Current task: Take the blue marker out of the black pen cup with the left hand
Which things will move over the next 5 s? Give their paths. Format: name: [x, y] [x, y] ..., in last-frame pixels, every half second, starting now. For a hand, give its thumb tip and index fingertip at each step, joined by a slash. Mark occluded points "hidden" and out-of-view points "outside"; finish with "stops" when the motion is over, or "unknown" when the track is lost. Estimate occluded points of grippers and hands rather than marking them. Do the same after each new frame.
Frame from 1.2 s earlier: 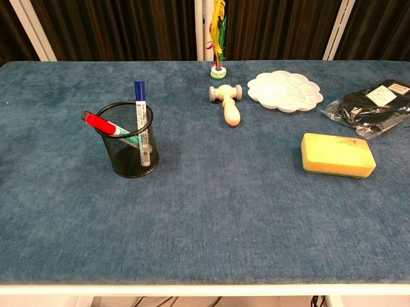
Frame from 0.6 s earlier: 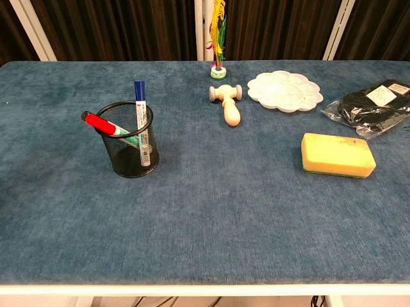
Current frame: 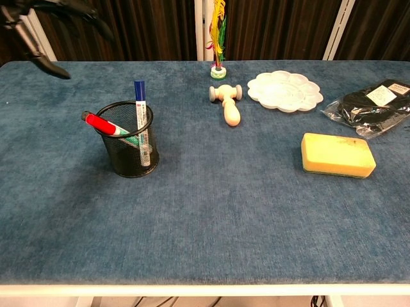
blue-capped white marker: [142, 123] [142, 123] [142, 123] [142, 123] [142, 123] [142, 117] [142, 78] [96, 21] [66, 51] [79, 102] [92, 112]
five-fingered robot hand: [69, 77]/[112, 40] [109, 89]/[131, 78] [121, 100]/[139, 96] [133, 93]/[146, 95] [135, 92]/[146, 95] [136, 86]/[146, 91] [135, 41]/[148, 49] outside [56, 67]/[65, 61] [70, 74]/[94, 47] [63, 72]/[53, 24]

